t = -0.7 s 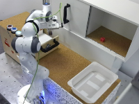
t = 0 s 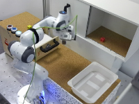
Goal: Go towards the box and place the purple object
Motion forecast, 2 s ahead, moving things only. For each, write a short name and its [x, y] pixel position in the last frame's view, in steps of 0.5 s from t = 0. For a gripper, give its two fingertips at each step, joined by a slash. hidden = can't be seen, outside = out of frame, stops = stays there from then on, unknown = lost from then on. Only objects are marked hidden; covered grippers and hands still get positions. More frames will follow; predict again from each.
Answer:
small purple block: [64, 42] [71, 47] hidden hidden hidden
gripper: [67, 40]/[64, 40] [80, 51]/[77, 50] [92, 65]/[89, 63] [97, 73]/[96, 70] [98, 78]/[98, 75]

